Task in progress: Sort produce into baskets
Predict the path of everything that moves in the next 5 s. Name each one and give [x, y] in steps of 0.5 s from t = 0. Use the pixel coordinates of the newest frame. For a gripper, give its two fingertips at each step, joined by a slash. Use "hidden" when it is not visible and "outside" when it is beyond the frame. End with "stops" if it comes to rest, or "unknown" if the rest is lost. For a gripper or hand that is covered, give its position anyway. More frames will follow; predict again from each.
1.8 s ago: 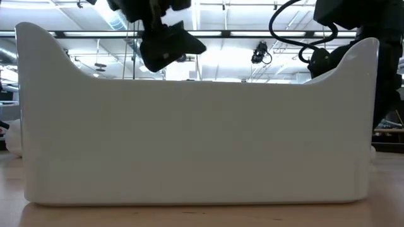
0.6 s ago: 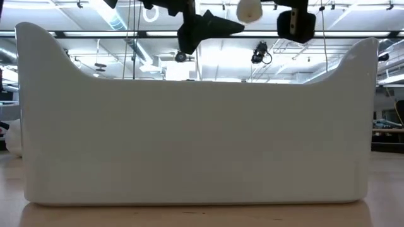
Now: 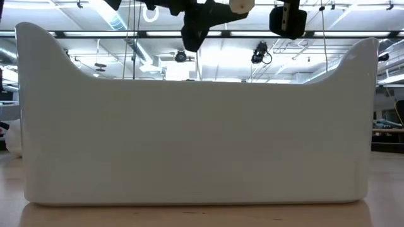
small pale produce piece: hidden hidden hidden hidden hidden [232, 19] [227, 0] hidden hidden hidden hidden
robot's left gripper: [247, 14]/outside [224, 36]/[225, 22] [185, 48]/[181, 2] [186, 74]/[198, 20] [203, 79]/[212, 58] [230, 21]/[237, 15] [233, 5]/outside [222, 6]/outside [186, 48]/[188, 40] [157, 74]/[164, 58] [147, 75]/[153, 56]
robot's right gripper: outside [243, 21]/[248, 38] [226, 121]/[237, 126] [229, 143]/[236, 146] [222, 85]/[223, 89] [230, 16]/[230, 24] outside/[230, 2] outside/[233, 3] [239, 46]/[246, 69] [309, 138]/[317, 133] [321, 150]/[326, 148]

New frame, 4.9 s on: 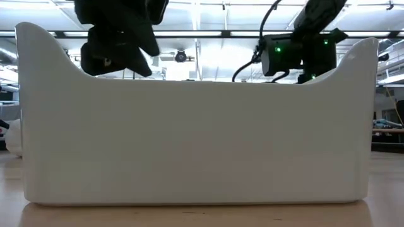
white plastic basket: [196, 136] [194, 136] [193, 136] [193, 136] [194, 136] [196, 136] [198, 136] [198, 136] [179, 135] [148, 135] [141, 135]
white garlic bulb: hidden [258, 29] [267, 45] hidden hidden hidden hidden hidden hidden hidden hidden
white garlic bulb: hidden hidden hidden hidden hidden hidden [196, 30] [185, 51] hidden hidden hidden
robot's left gripper: [149, 74]/[156, 55] [132, 87]/[138, 70] [150, 81]/[153, 65] [169, 99]/[175, 92] [184, 129]/[183, 125] [184, 150]/[183, 150] [192, 94]/[192, 93] [172, 42]/[171, 39] [133, 98]/[134, 79] [132, 58]/[139, 45] [103, 85]/[109, 77]
robot's right gripper: [319, 149]/[327, 146] [277, 111]/[278, 114] [281, 45]/[274, 58] [255, 23]/[238, 62] [249, 38]/[241, 71] [255, 41]/[246, 76] [246, 54]/[244, 81] [226, 70]/[234, 92] [228, 70]/[238, 94] [232, 75]/[244, 98] [231, 75]/[243, 99]

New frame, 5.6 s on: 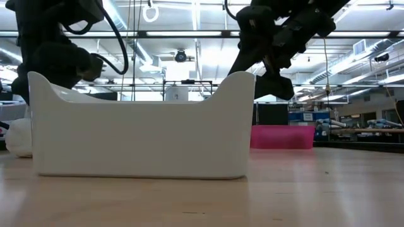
white plastic basket: [141, 135] [141, 135] [154, 135] [169, 136] stops
white garlic bulb with stem: [23, 137] [23, 136] [61, 99] [133, 41] [173, 41] hidden hidden hidden hidden hidden hidden
robot's left gripper: [51, 128]/[60, 125] [32, 136]/[39, 133] [65, 104]/[68, 96] [132, 39]/[136, 27] [175, 51]/[181, 32] [155, 57]/[167, 16] outside outside outside outside outside
robot's right gripper: [229, 78]/[242, 101] [227, 81]/[240, 102] [227, 82]/[240, 103] [227, 80]/[239, 102] [226, 82]/[240, 103] [231, 84]/[244, 105] [239, 92]/[253, 111] [237, 94]/[250, 111] [239, 93]/[250, 110] [242, 93]/[253, 112] [250, 98]/[259, 114]

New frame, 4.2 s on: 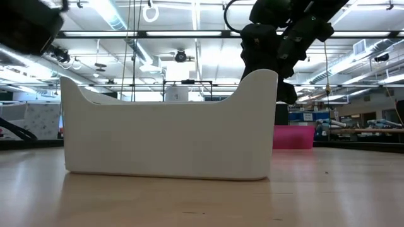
beige produce piece: hidden hidden hidden [9, 15] [91, 70] [140, 103] hidden hidden hidden hidden hidden
robot's left gripper: outside outside outside outside/[7, 8] [146, 35]/[154, 19] [154, 50]/[168, 23] [143, 36]/[152, 17] [141, 43]/[150, 29] [137, 51]/[146, 39] [137, 52]/[146, 40] [150, 71]/[158, 62]
robot's right gripper: [238, 93]/[250, 111] [248, 98]/[259, 114] [252, 98]/[261, 115] [253, 98]/[263, 115] [228, 71]/[237, 95] [224, 68]/[232, 92] [195, 109]/[210, 119] [182, 133]/[198, 139] [188, 124]/[196, 128] [184, 123]/[191, 125] [194, 76]/[202, 79]

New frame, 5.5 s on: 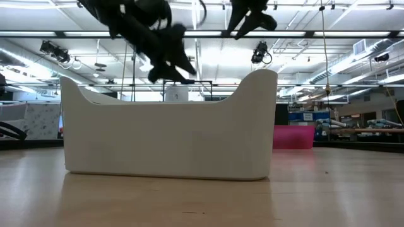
robot's left gripper: [188, 83]/[195, 73] [189, 121]/[195, 115] [183, 142]/[192, 140] [180, 147]/[185, 147] [195, 107]/[196, 107] [160, 27]/[160, 27] [136, 52]/[132, 37] [182, 8]/outside outside [126, 8]/[126, 8] [87, 6]/[87, 6]
robot's right gripper: [228, 33]/[235, 39] [232, 19]/[239, 27] [232, 11]/[240, 21] [235, 12]/[243, 22] [236, 9]/[242, 17] [237, 2]/[242, 10] outside/[248, 8] outside outside outside [301, 14]/[301, 15]

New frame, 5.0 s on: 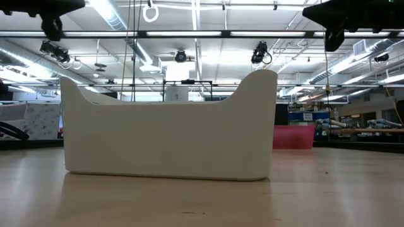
robot's left gripper: [87, 6]/[87, 6] [83, 9]/[83, 9] [83, 6]/[83, 6] [102, 24]/[102, 24] [106, 61]/[105, 61] [110, 71]/[110, 71] stops
robot's right gripper: [301, 14]/[301, 15] [308, 35]/[308, 35] [310, 36]/[310, 36] [311, 36]/[311, 36] [312, 45]/[312, 45] [314, 50]/[314, 51] [310, 69]/[309, 70] stops

